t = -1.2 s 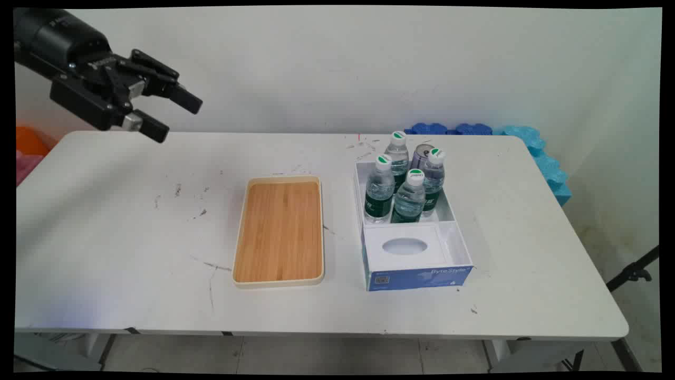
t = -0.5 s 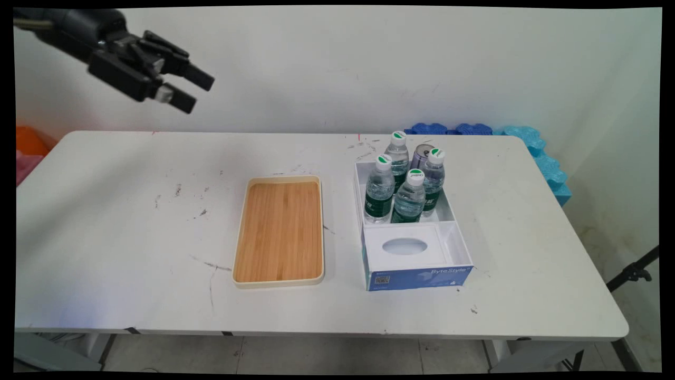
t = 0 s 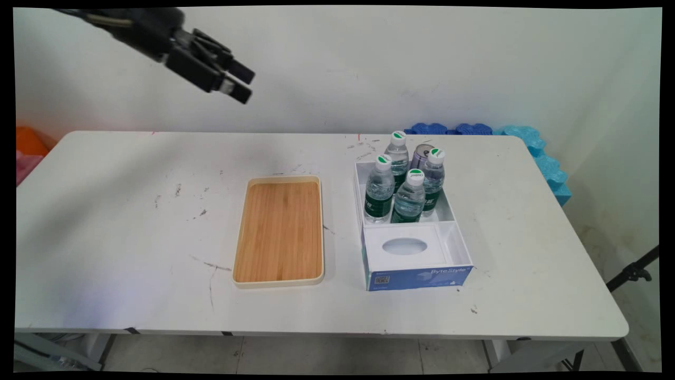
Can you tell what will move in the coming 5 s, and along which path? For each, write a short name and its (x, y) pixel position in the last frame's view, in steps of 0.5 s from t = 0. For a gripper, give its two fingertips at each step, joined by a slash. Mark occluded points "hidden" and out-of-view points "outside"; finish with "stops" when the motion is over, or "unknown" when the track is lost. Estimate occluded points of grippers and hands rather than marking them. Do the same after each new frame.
clear water bottle with green label: (380, 191) (380, 191) (380, 191) (380, 191) (380, 191) (381, 190) (381, 188) (381, 187) (378, 168) (360, 141) (334, 149)
black robot gripper: (248, 97)/(252, 78) (296, 124)/(293, 103) (332, 155)/(323, 130) (362, 181)/(350, 154) (374, 188)/(363, 162) (382, 193)/(374, 168) (387, 195)/(381, 173) (388, 195)/(382, 175) (385, 176)/(379, 158) (366, 150)/(362, 133) (338, 160)/(337, 139)

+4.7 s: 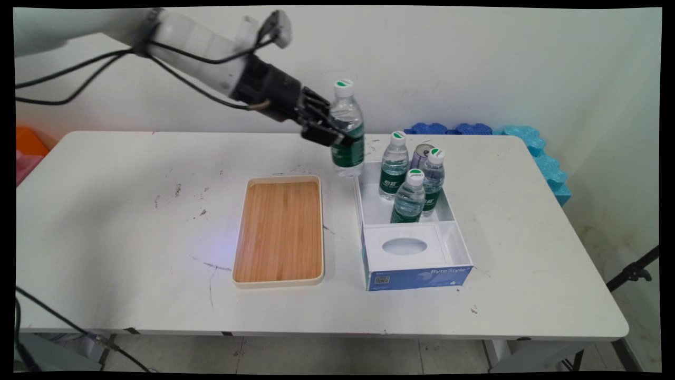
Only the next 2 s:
clear water bottle with green label: (347, 131) (323, 165) (299, 199) (299, 222) (299, 231)
black robot gripper: (352, 141)/(349, 122) (326, 176)/(326, 154) (299, 211)/(304, 186) (301, 234)/(305, 209) (303, 245)/(306, 218)

